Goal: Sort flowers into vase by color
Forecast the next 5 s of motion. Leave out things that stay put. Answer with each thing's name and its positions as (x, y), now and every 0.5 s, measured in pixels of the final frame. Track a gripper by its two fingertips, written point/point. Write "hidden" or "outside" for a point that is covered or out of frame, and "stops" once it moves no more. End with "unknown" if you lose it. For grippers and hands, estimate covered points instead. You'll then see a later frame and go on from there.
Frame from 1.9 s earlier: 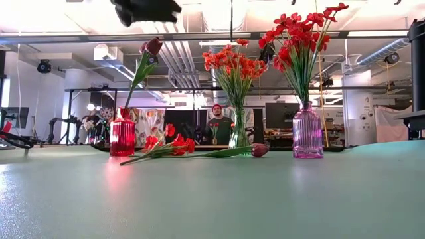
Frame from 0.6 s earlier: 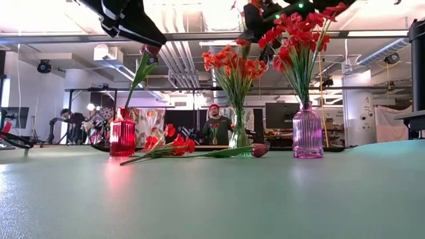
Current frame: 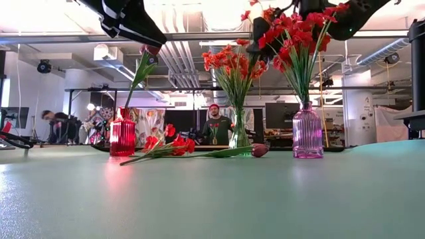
orange flower bunch: (254, 43) (254, 43) (253, 43) (247, 50) (247, 52) (241, 53) (242, 54) (243, 55) (242, 58) (237, 66) (238, 66)
robot's right gripper: (248, 52)/(248, 52) (248, 54)/(248, 54) (248, 54)/(248, 54) (241, 62)/(241, 62) (241, 65)/(241, 65) (240, 69)/(245, 72) (240, 60)/(245, 63) (242, 60)/(242, 60) (240, 65)/(240, 65) (239, 76)/(239, 76) (239, 76)/(241, 76)

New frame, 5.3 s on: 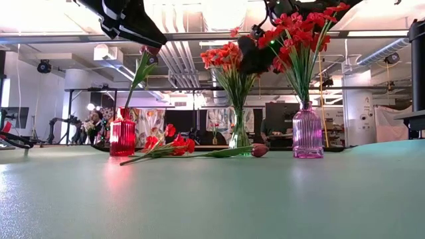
orange flower bunch: (239, 66) (240, 69) (241, 71) (241, 73) (241, 75) (242, 76) (245, 76) (248, 76) stops
robot's left gripper: (161, 45)/(166, 42) (161, 45)/(166, 42) (161, 45)/(166, 42) (161, 45)/(166, 42) (161, 45)/(166, 42) (161, 46)/(167, 41) (164, 68)/(171, 64) (157, 115)/(166, 112) (156, 126)/(166, 126) (208, 100)/(209, 106) (212, 125)/(213, 131)
robot's right gripper: (238, 73)/(243, 75) (239, 66)/(242, 68) (241, 68)/(241, 68) (242, 74)/(242, 74) (241, 78)/(242, 78) (242, 69)/(247, 72) (246, 44)/(252, 50) (254, 11)/(259, 19) outside outside outside

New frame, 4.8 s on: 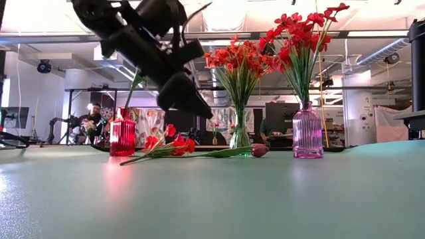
dark pink tulip: (229, 152) (230, 152) (230, 153) (231, 153) (232, 152) (232, 152) (233, 152) (232, 151) (229, 142) (228, 131) (232, 127)
red flower bunch: (165, 147) (164, 147) (163, 147) (163, 147) (165, 149) (167, 150) (167, 150) (166, 150) (157, 145) (137, 145) (121, 149)
robot's left gripper: (210, 110)/(212, 116) (212, 140)/(215, 147) (212, 157)/(215, 163) (218, 156)/(219, 157) (217, 158)/(219, 162) (216, 144)/(218, 151) (213, 158)/(215, 166) (215, 159)/(215, 160) (208, 148)/(208, 148) (204, 133)/(204, 133) (204, 135)/(204, 135)

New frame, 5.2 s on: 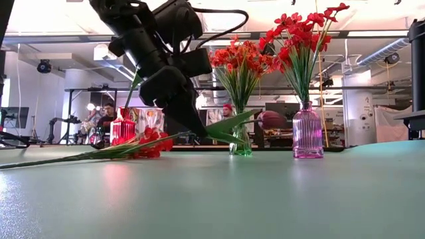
dark pink tulip: (233, 127) (238, 135) (239, 157) (242, 125) (245, 94) (217, 29) (164, 6) (140, 11) (127, 12) (124, 33) (127, 42)
robot's left gripper: (205, 135)/(205, 135) (207, 142)/(207, 143) (200, 147)/(196, 150) (201, 167)/(198, 170) (205, 143)/(205, 143) (207, 20)/(207, 20) (158, 6)/(158, 6) (140, 15)/(140, 15) (128, 24)/(128, 24) (129, 33)/(129, 33) (131, 40)/(131, 40)

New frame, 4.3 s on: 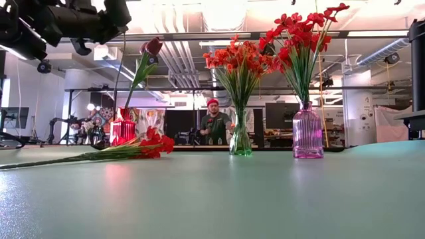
dark pink tulip: (124, 30) (126, 39) (129, 48) (131, 53) (136, 75) (140, 77) (143, 81) stops
robot's left gripper: (125, 28)/(125, 28) (131, 39)/(131, 39) (132, 43)/(132, 43) (133, 46)/(134, 45) (130, 47)/(137, 42) (127, 42)/(137, 38) (113, 49)/(125, 47) (106, 38)/(114, 31) (124, 71)/(125, 56) (114, 138)/(108, 121) (95, 160)/(100, 161)

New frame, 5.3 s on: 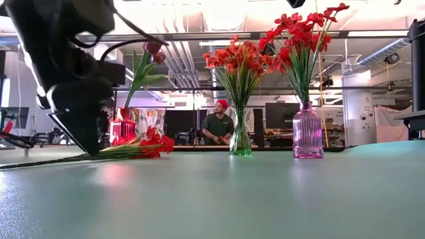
red flower bunch: (116, 151) (117, 151) (118, 151) (120, 151) (141, 133) (133, 51) (121, 21) (137, 22) (152, 20) hidden hidden
robot's left gripper: (89, 150)/(95, 154) (97, 151)/(106, 156) (93, 148)/(103, 155) (97, 161)/(102, 163) (114, 144)/(114, 144) (164, 21)/(164, 21) outside outside outside outside outside

